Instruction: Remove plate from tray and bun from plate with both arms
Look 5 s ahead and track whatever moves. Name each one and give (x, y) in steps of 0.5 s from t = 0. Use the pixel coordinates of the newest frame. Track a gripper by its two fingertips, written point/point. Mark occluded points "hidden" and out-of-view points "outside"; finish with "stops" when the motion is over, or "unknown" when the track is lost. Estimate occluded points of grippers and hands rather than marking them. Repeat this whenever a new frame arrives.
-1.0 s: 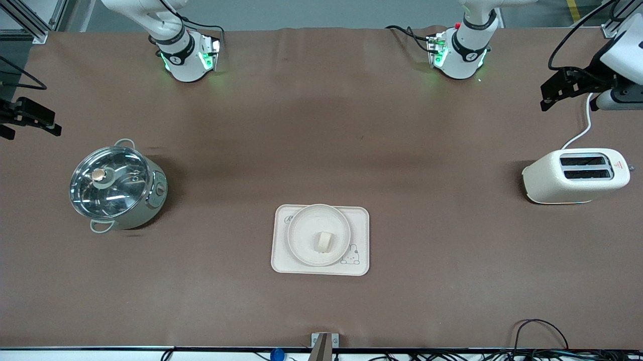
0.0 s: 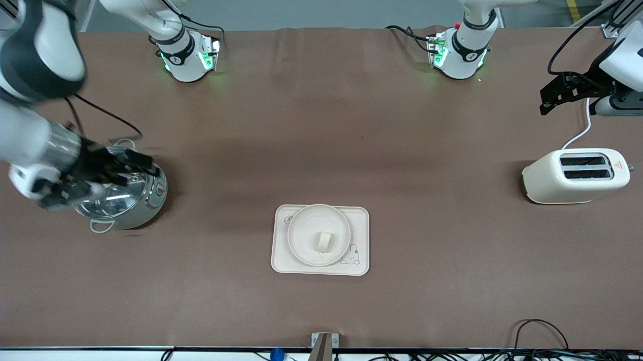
round cream plate: (320, 235) (320, 235) (320, 235) (320, 235) (324, 228) (328, 190) (328, 165) stops
small pale bun: (323, 242) (323, 242) (323, 242) (323, 242) (307, 232) (312, 198) (314, 176) (313, 176) (313, 176) hidden hidden
robot's left gripper: (543, 112)/(588, 112) (544, 112)/(589, 112) (545, 112)/(590, 112) (545, 112)/(590, 112) (545, 112)/(590, 112) (544, 112)/(590, 112) (535, 122)/(578, 120) (476, 155)/(513, 149) (386, 181)/(416, 172) (331, 181)/(359, 178) (310, 177)/(335, 178)
robot's right gripper: (129, 183)/(159, 174) (238, 224)/(259, 222) (276, 231)/(297, 230) (285, 235)/(295, 235) (295, 234)/(296, 234) (295, 188)/(296, 188) (301, 173)/(303, 173) (280, 186)/(299, 181) (231, 195)/(251, 191) (127, 168)/(151, 162) (27, 122)/(70, 115)

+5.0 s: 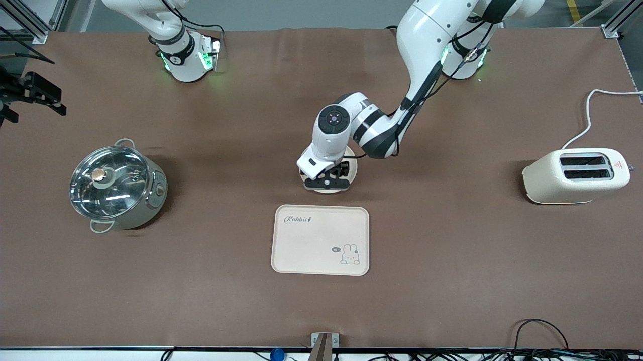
robot's left gripper: (310, 177)/(334, 178) (307, 175)/(329, 175) (306, 172)/(325, 172) (308, 175)/(319, 175) (313, 177)/(319, 176) (359, 192)/(367, 190) (438, 213)/(445, 209) (460, 213)/(466, 208) (454, 218)/(470, 204) (474, 222)/(502, 208) (551, 191)/(591, 184)

